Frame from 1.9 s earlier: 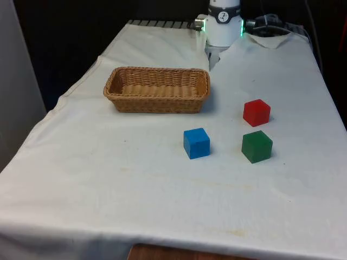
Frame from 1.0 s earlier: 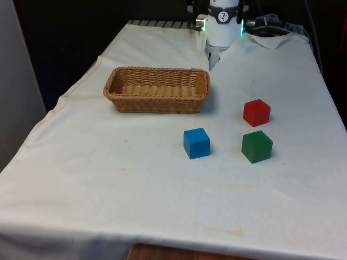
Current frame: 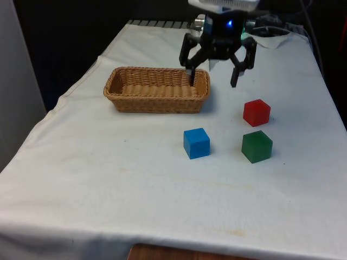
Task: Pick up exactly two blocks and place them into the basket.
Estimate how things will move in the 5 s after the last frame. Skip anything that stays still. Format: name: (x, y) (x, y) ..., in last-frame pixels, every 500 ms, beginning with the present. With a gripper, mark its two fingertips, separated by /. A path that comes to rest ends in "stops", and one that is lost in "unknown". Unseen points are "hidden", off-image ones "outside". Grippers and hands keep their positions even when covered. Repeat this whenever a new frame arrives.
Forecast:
blue cube: (197, 143) (197, 143) (197, 143) (197, 143) (197, 143) (197, 143) (195, 141) (194, 138) (190, 118) (186, 99) (180, 81)
gripper: (191, 86)/(233, 87) (186, 107)/(227, 109) (181, 122)/(222, 121) (178, 137)/(218, 133) (177, 144)/(216, 139) (177, 147)/(214, 141) (180, 146)/(210, 141) (183, 144)/(205, 140) (178, 125)/(202, 122) (173, 105)/(198, 102) (167, 87)/(192, 85)

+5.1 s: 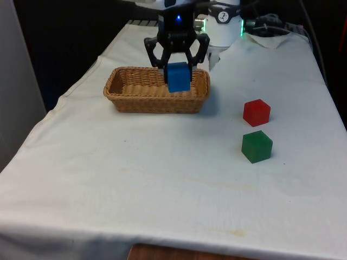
blue cube: (178, 77) (173, 67) (172, 61) (170, 62) (164, 69) (158, 79) (148, 88) (145, 90) stops
gripper: (166, 83)/(190, 81) (162, 73)/(185, 71) (160, 67)/(184, 65) (159, 68)/(182, 66) (153, 74)/(174, 72) (147, 83)/(168, 84) (138, 92)/(158, 93) (137, 88)/(162, 90) (138, 81)/(170, 84) (151, 71)/(185, 73) (169, 66)/(205, 67)

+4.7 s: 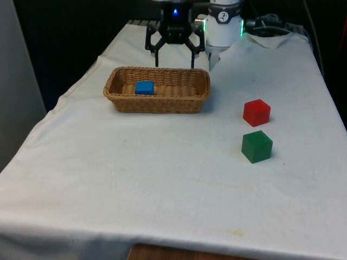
gripper: (157, 67)/(192, 68) (177, 65)/(213, 67) (196, 64)/(233, 65) (217, 66)/(254, 66) (237, 73)/(274, 72) (246, 92)/(281, 89) (247, 106)/(279, 101) (244, 101)/(276, 96) (243, 110)/(273, 104) (236, 117)/(265, 108) (236, 115)/(262, 105)

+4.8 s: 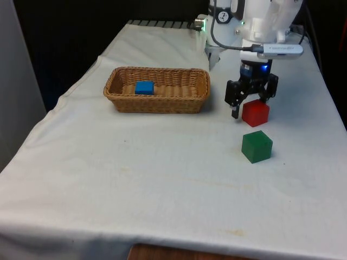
red cube: (255, 113) (255, 106) (255, 99) (255, 92) (253, 88) (250, 84) (245, 83) (228, 89) (222, 75) (211, 70) (196, 71)
gripper: (235, 118)/(262, 108) (237, 111)/(262, 102) (239, 103)/(263, 96) (241, 96)/(264, 89) (239, 92)/(262, 87) (236, 89)/(260, 84) (232, 87)/(256, 84) (216, 93)/(239, 91) (210, 80)/(233, 79) (199, 74)/(222, 74) (185, 74)/(206, 75)

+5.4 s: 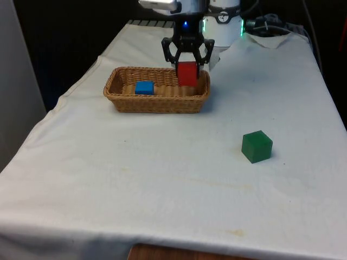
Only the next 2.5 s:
red cube: (187, 74) (183, 86) (182, 89) stops
gripper: (177, 76)/(198, 79) (172, 87)/(192, 89) (167, 86)/(198, 90) (174, 79)/(207, 82) (182, 72)/(217, 73) (188, 66)/(224, 67)

